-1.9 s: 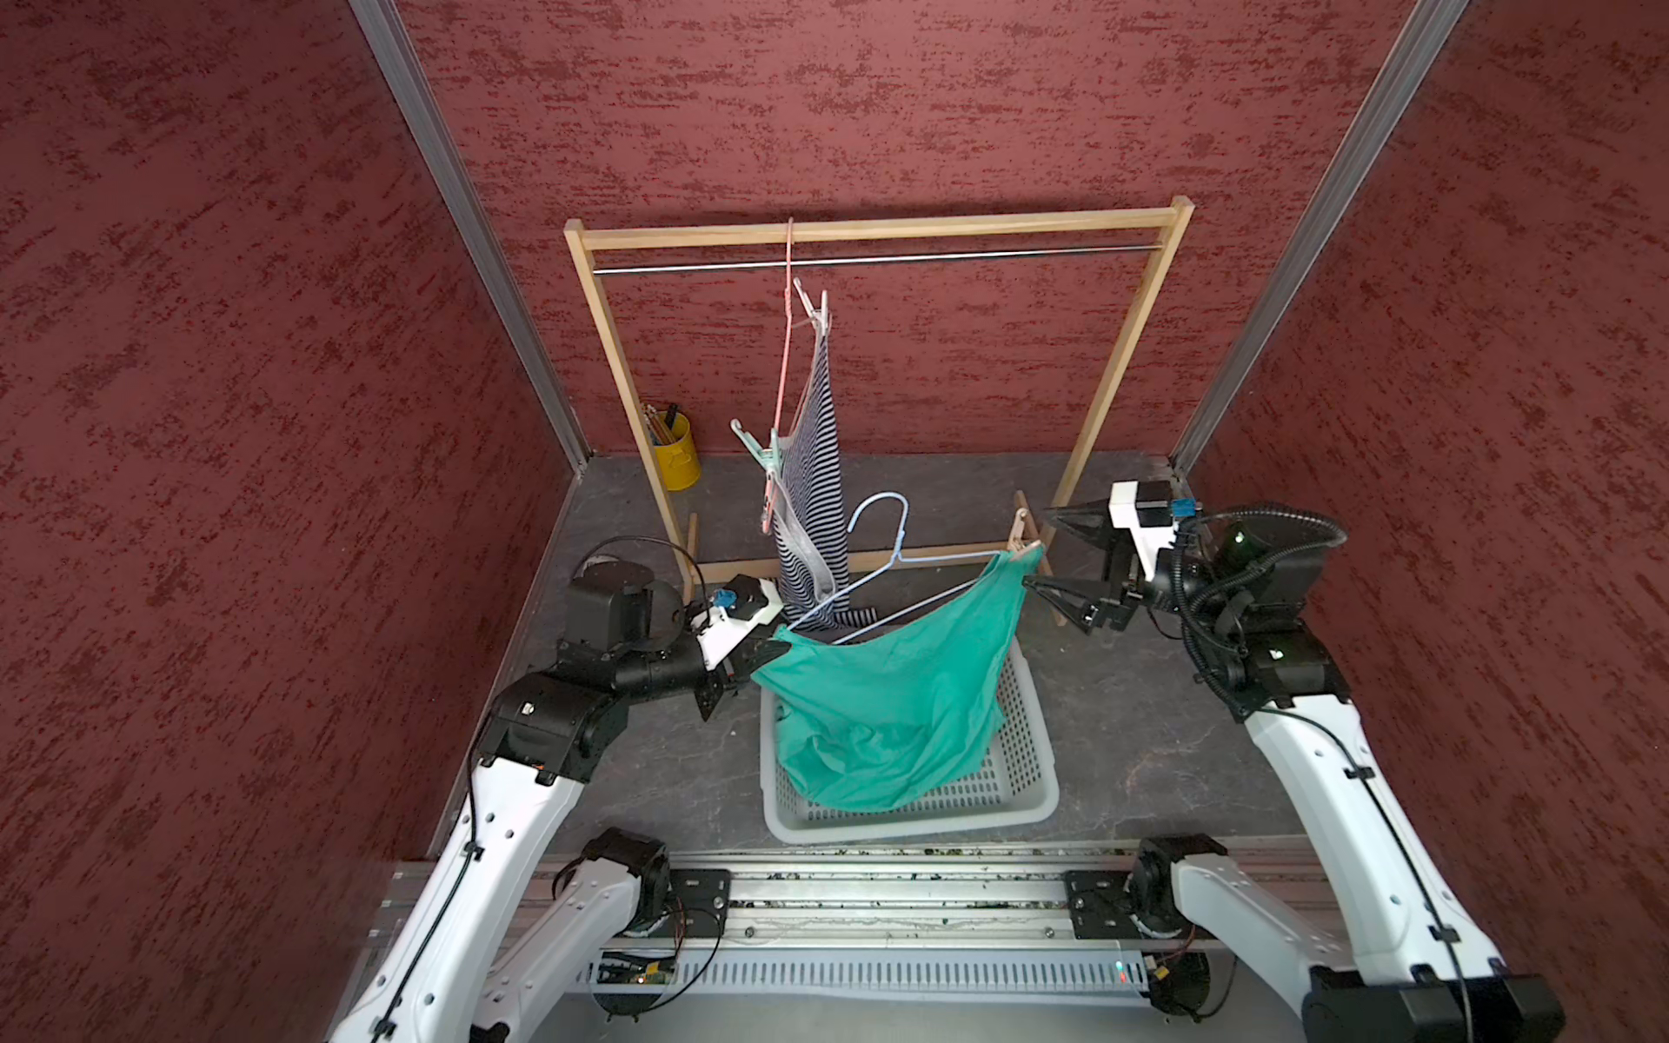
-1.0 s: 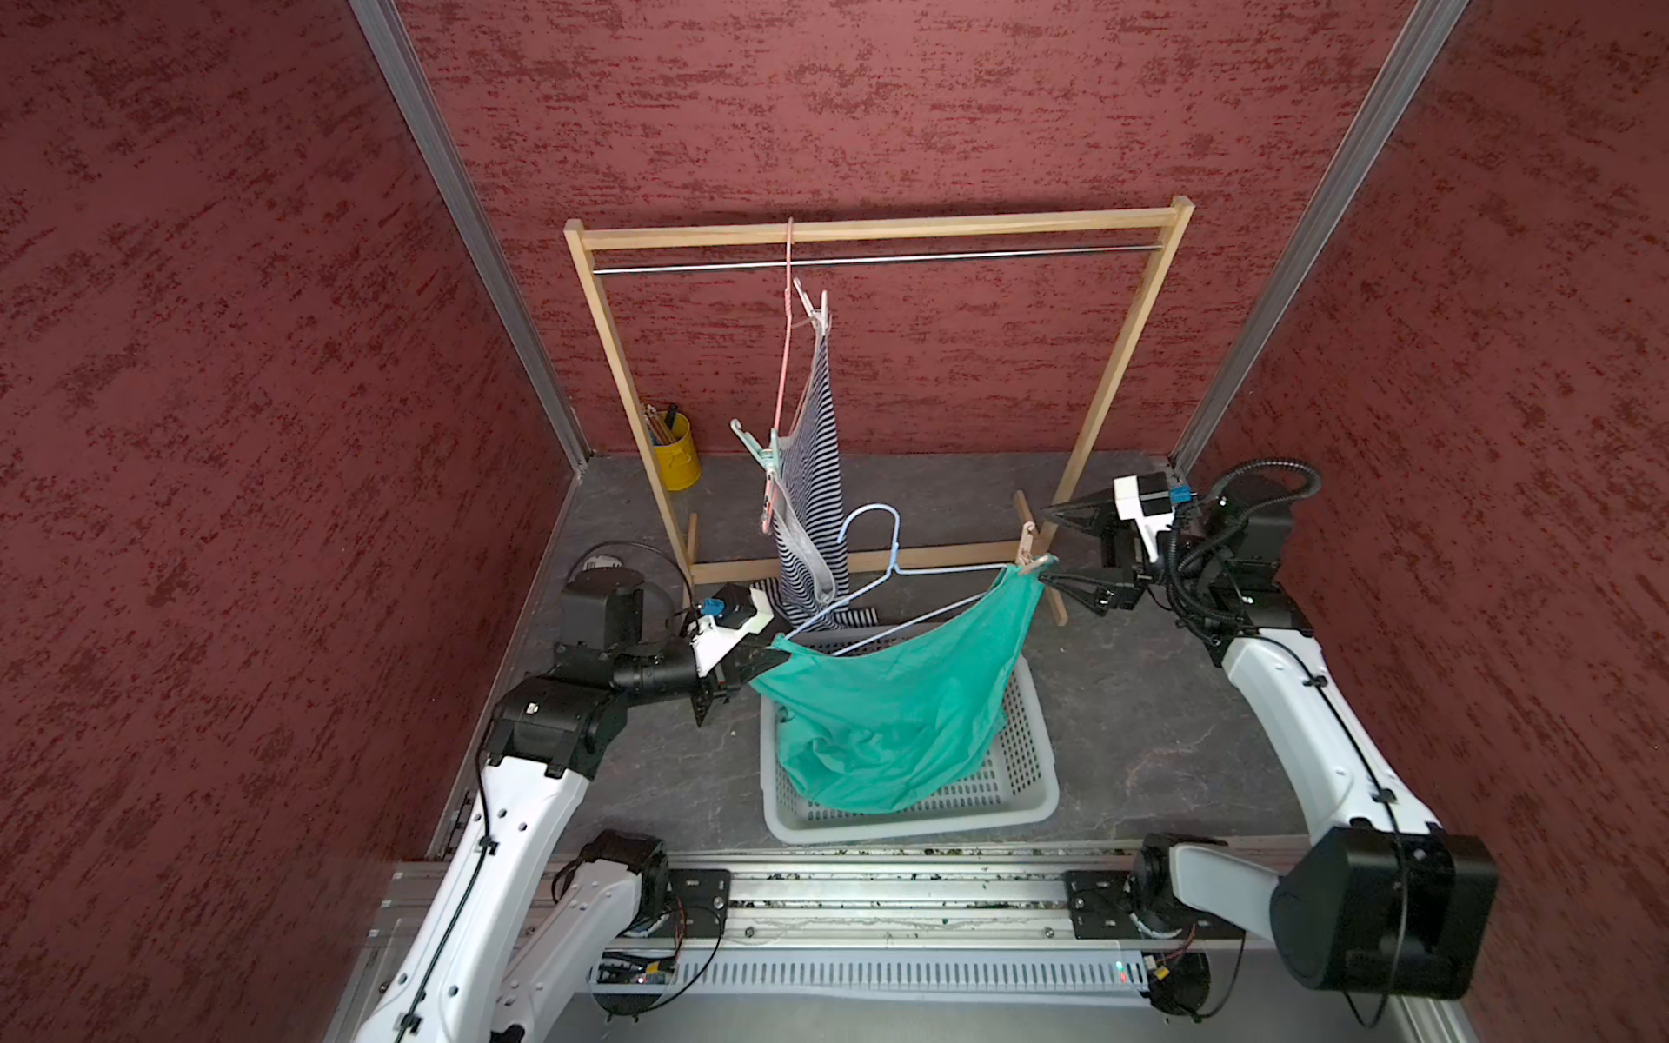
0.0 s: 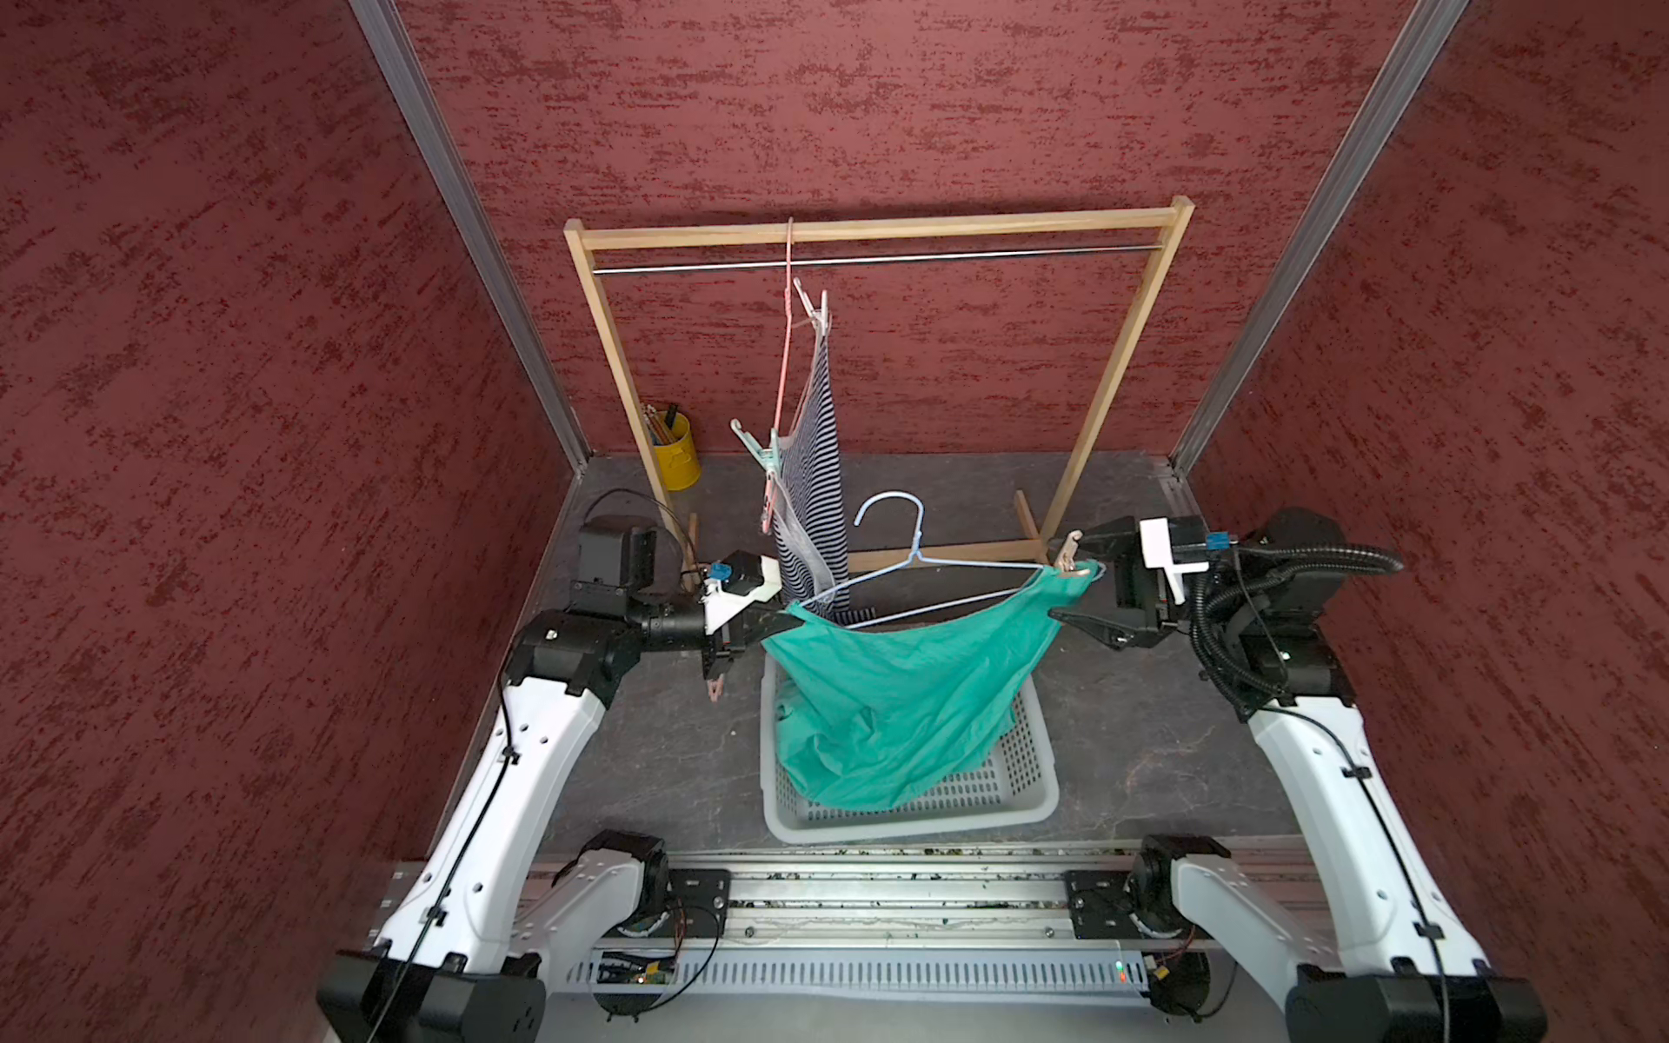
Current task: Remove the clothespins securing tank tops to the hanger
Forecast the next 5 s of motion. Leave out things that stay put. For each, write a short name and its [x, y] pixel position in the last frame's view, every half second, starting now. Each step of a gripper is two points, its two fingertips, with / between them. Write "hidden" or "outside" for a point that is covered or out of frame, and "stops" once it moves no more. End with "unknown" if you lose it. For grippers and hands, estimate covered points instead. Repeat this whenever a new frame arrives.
beige clothespin: [1069, 550] [1077, 563] [1077, 568] [1078, 568] [1079, 568] [1086, 562] [1100, 519] [1121, 527] [1143, 551] [1132, 593] [1113, 640]
robot's right gripper: [1050, 610]/[1049, 544] [1049, 616]/[1047, 555] [1056, 613]/[1056, 559] [1058, 597]/[1059, 569] [1057, 592]/[1057, 571] [1069, 579]/[1070, 559] [1066, 530]/[1072, 516] [1130, 506]/[1145, 500] [1127, 553]/[1142, 554] [1113, 610]/[1126, 615] [1105, 626]/[1119, 630]

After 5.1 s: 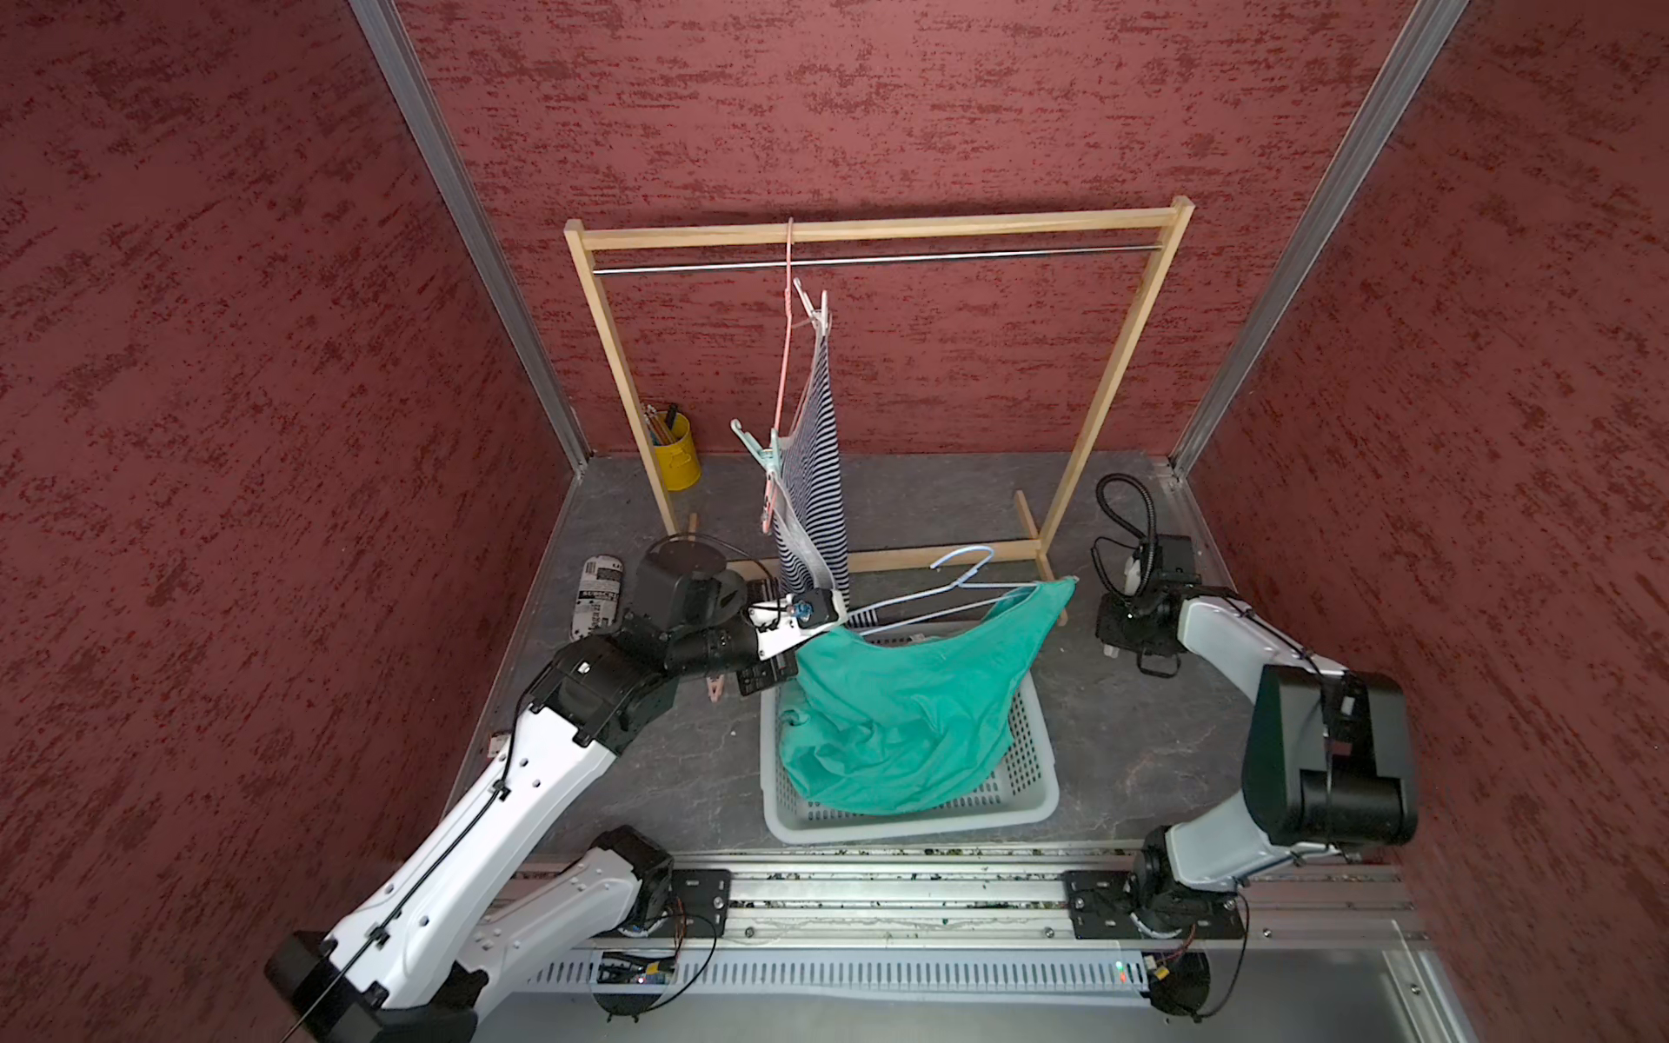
light blue wire hanger: [936, 600] [936, 600] [936, 600] [938, 600] [937, 596] [936, 578] [934, 569] [926, 564] [932, 567] stops
robot's right gripper: [1105, 628]/[1119, 632] [1094, 636]/[1109, 638] [1084, 637]/[1119, 641] [1102, 578]/[1170, 589] [1129, 543]/[1199, 556] [1110, 574]/[1172, 581] [1078, 577]/[1136, 580] [1045, 582]/[1109, 590] [1011, 572]/[1076, 578] [1022, 570]/[1069, 576] [1047, 571]/[1056, 572]

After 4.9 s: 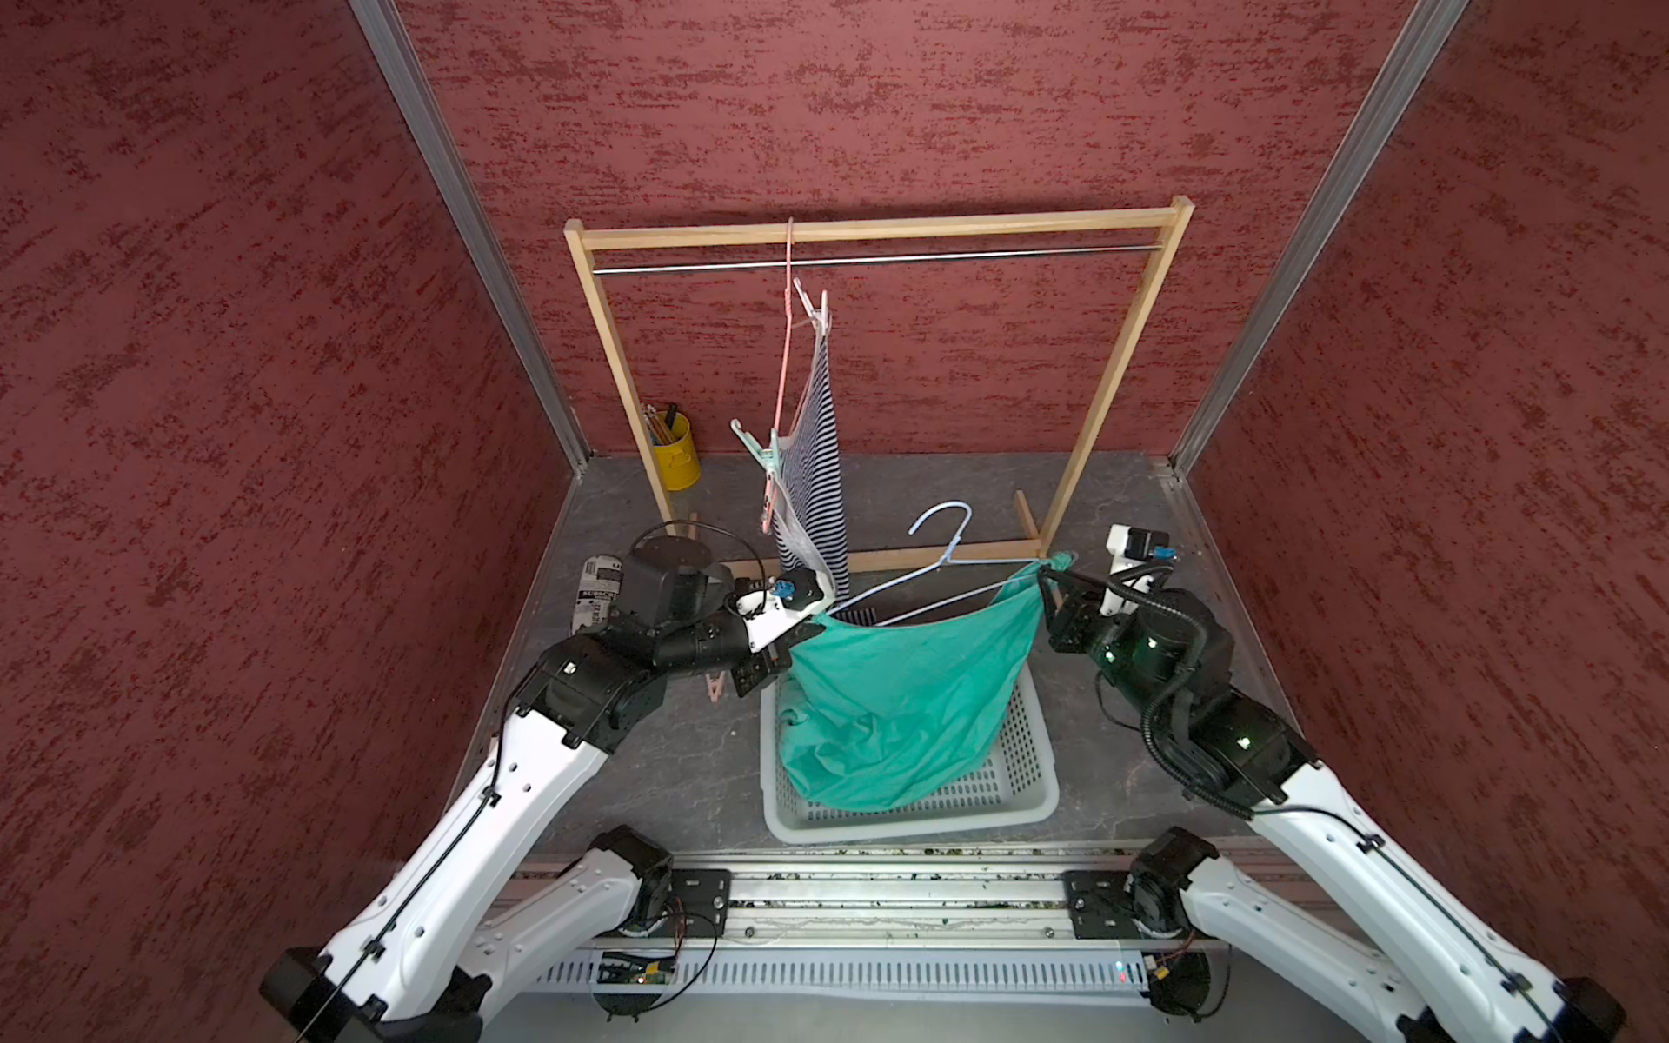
green tank top: [907, 691] [910, 686] [910, 686] [900, 688] [885, 703] [874, 716] stops
light blue wire hanger: [939, 574] [939, 571] [926, 562] [924, 544] [929, 539] [934, 536] [936, 552] [940, 576] [948, 602] [947, 618] [970, 614]
robot's right gripper: [1041, 571]/[1058, 573] [1075, 566]/[1079, 567] [1090, 575]/[1094, 576] [1037, 576]/[1040, 576] [950, 648]/[955, 644] [948, 683]/[979, 660] [992, 647]/[1040, 605] [975, 589]/[1031, 542] [969, 596]/[1009, 546] [975, 613]/[977, 608] [1005, 606]/[1008, 602]

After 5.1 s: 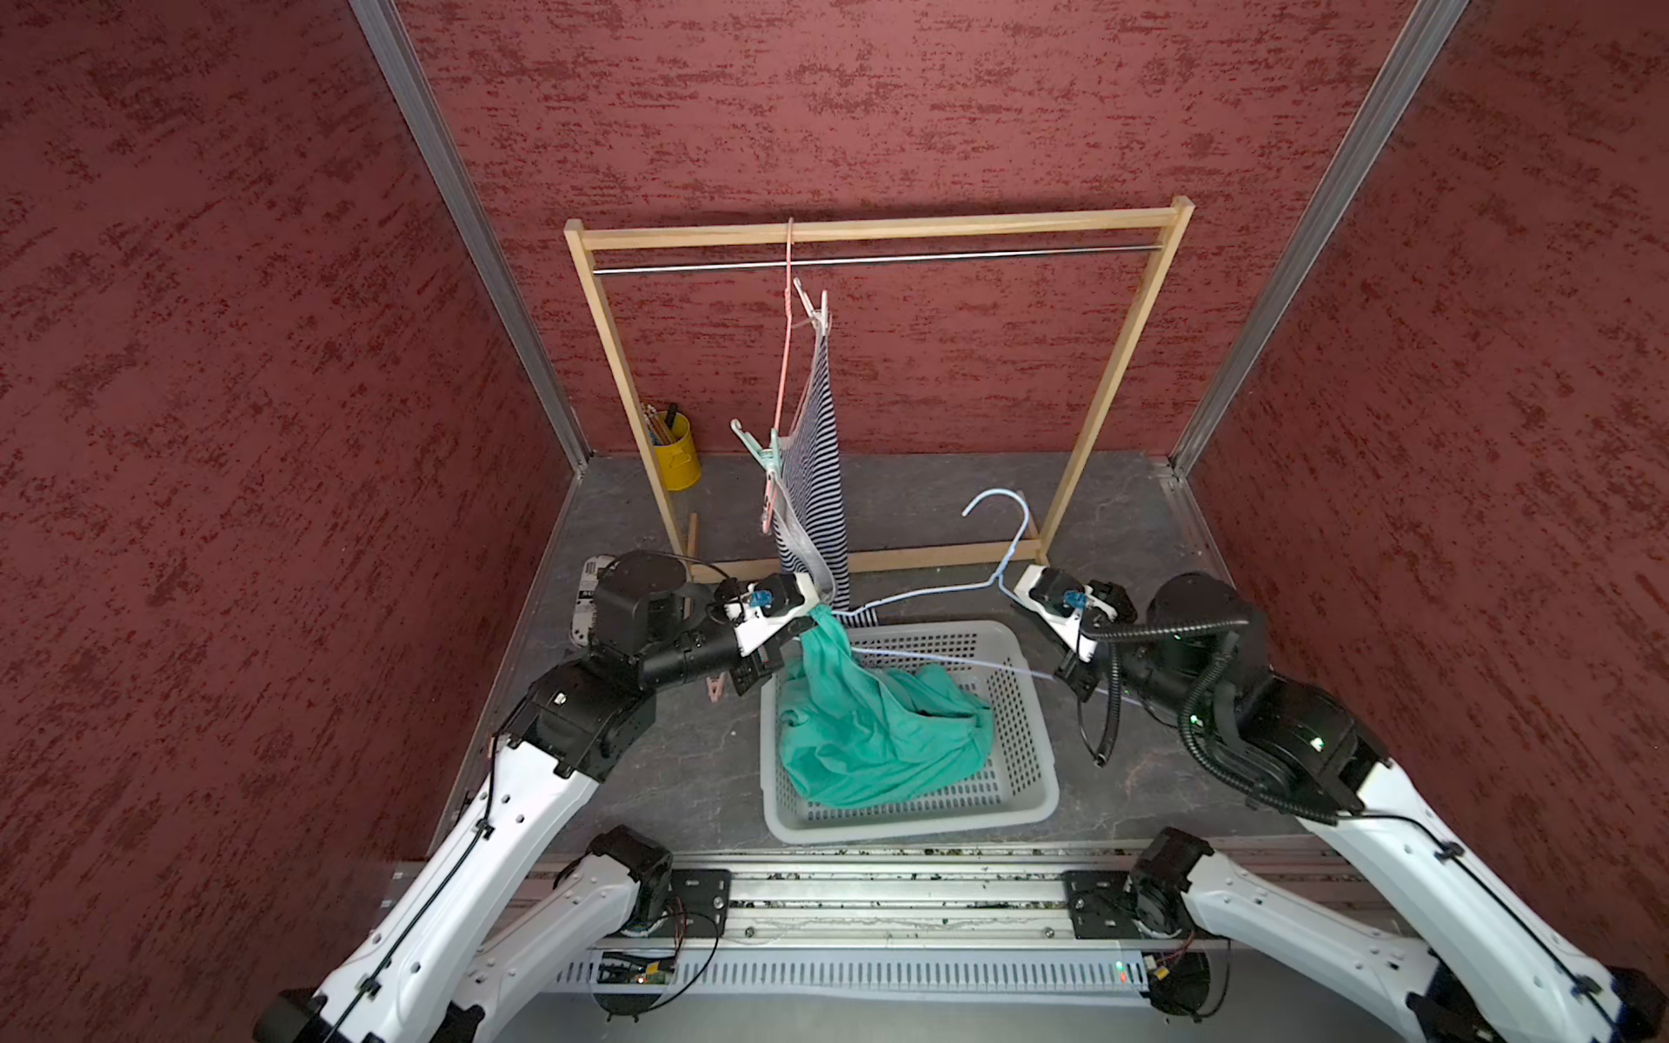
light blue wire hanger: [975, 613] [993, 617] [1012, 618] [1045, 591] [1091, 533] [1072, 510] [1066, 472] [1059, 428] [1049, 387] [1060, 344] [1055, 303]
robot's left gripper: [818, 612]/[819, 616] [816, 596]/[821, 606] [815, 593]/[817, 596] [789, 586]/[797, 596] [817, 632]/[818, 635] [888, 673]/[891, 681] [914, 696]/[923, 721] [921, 646]/[947, 721] [905, 616]/[941, 694] [890, 611]/[930, 692] [886, 613]/[927, 693]
robot's right gripper: [1015, 604]/[1017, 601] [1036, 611]/[1039, 607] [1051, 613]/[1053, 610] [1115, 586]/[1119, 583] [1125, 557]/[1129, 555] [1089, 526]/[1093, 524] [1085, 484]/[1088, 483] [1086, 431]/[1090, 430] [1069, 405]/[1073, 404] [1095, 351]/[1100, 350] [1079, 315]/[1083, 314]

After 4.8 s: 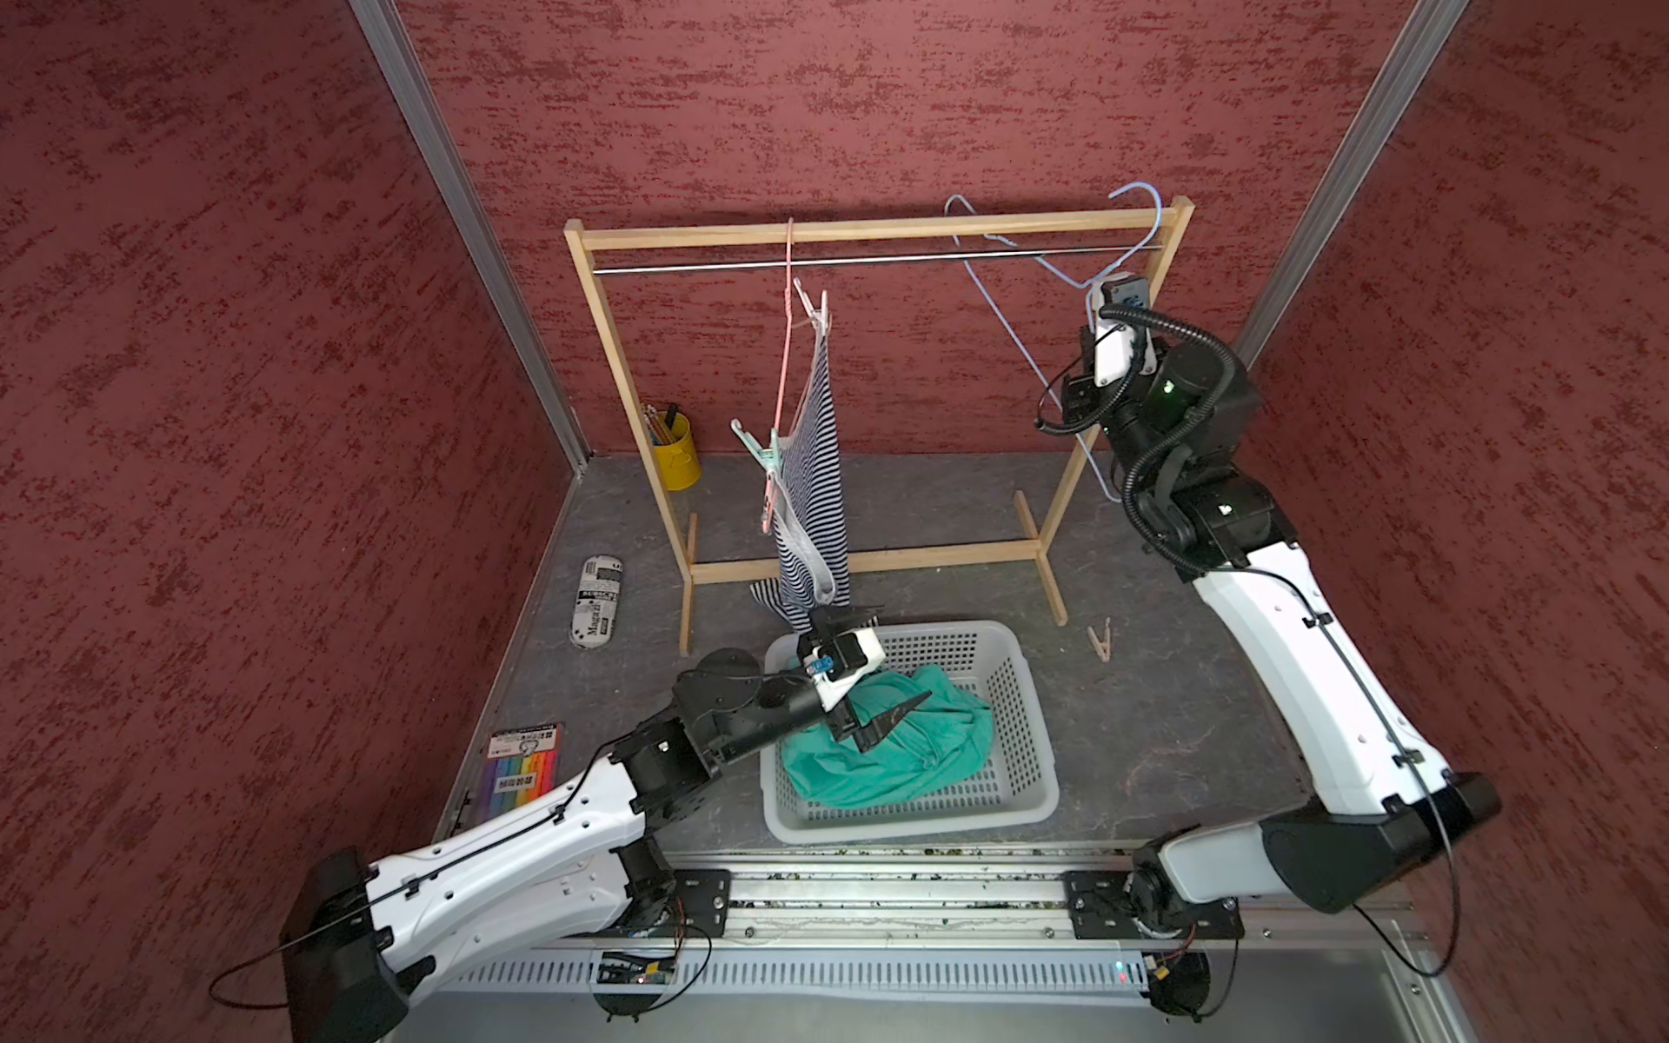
robot's left gripper: [887, 611]/[928, 692] [882, 612]/[923, 690] [881, 613]/[923, 690] [879, 612]/[921, 687] [843, 583]/[896, 650] [779, 559]/[842, 624] [710, 509]/[790, 566] [690, 415]/[783, 455] [690, 332]/[774, 364] [744, 341]/[810, 366] [770, 352]/[813, 368]
robot's right gripper: [1090, 330]/[1094, 329] [1064, 303]/[1068, 302] [1052, 321]/[1056, 320] [1038, 383]/[1078, 369] [1039, 384]/[1123, 360] [1070, 382]/[1161, 355] [1022, 388]/[1096, 348] [965, 411]/[1024, 365] [924, 447]/[977, 395] [916, 470]/[969, 425] [919, 467]/[974, 424]

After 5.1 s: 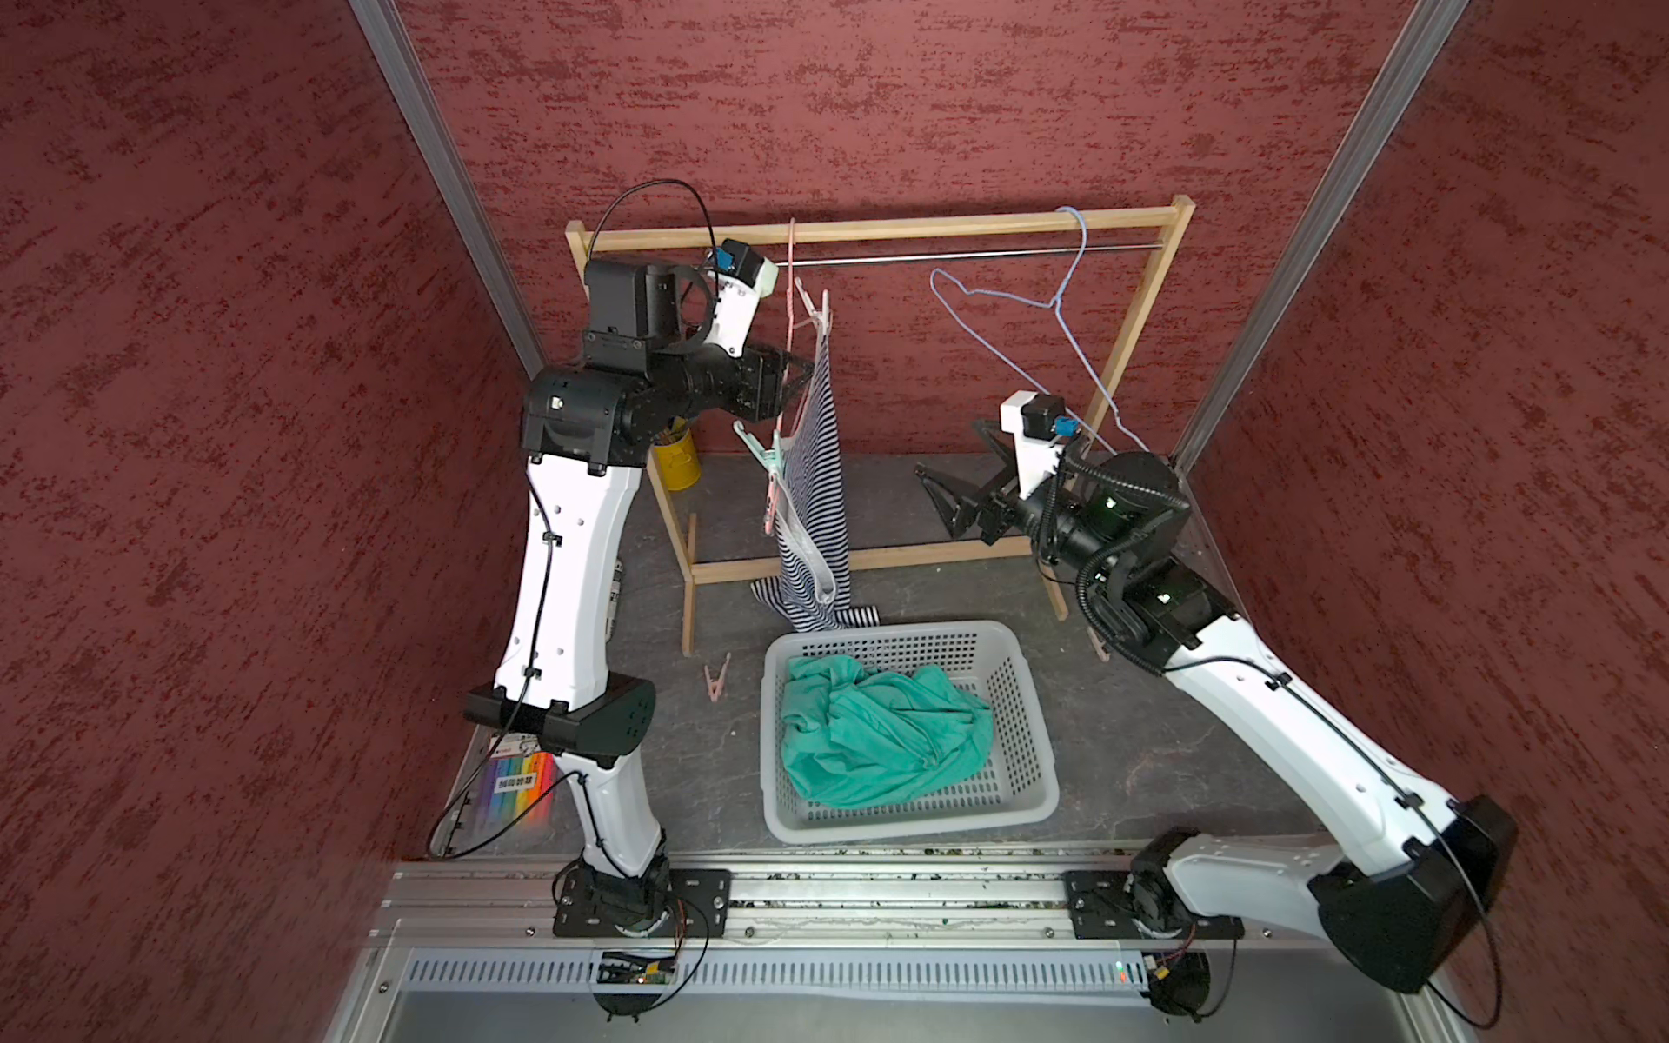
pink hanger: [790, 381] [799, 379] [807, 372] [796, 339] [803, 381] [791, 350] [784, 262] [775, 241] [775, 299] [802, 413] [837, 518]
striped tank top: [814, 506] [818, 506] [825, 498] [825, 472] [826, 500] [847, 477] [863, 427] [874, 440] [879, 501] [874, 568] [878, 631]
white clothespin: [816, 310] [845, 308] [881, 310] [883, 256] [904, 301] [912, 238] [937, 114] [955, 74] [963, 145] [984, 300] [1021, 447]
mint green clothespin: [761, 448] [751, 446] [732, 438] [707, 421] [699, 478] [688, 464] [653, 432] [620, 444] [606, 495] [633, 561] [661, 624]
robot's left gripper: [778, 355]/[811, 369] [795, 366]/[810, 373] [793, 367]/[796, 369] [772, 321]/[775, 322] [782, 383]/[786, 386] [749, 372]/[753, 376] [702, 273]/[707, 277] [673, 302]/[679, 308] [675, 343]/[680, 349] [738, 467]/[741, 472] [762, 531]/[764, 537]
robot's right gripper: [919, 467]/[975, 423] [918, 477]/[974, 435] [919, 480]/[975, 439] [920, 486]/[976, 445] [924, 483]/[982, 443] [956, 496]/[1020, 459] [962, 534]/[1024, 502] [1008, 531]/[1078, 503] [1037, 536]/[1112, 519] [1037, 525]/[1105, 510] [1084, 510]/[1149, 504]

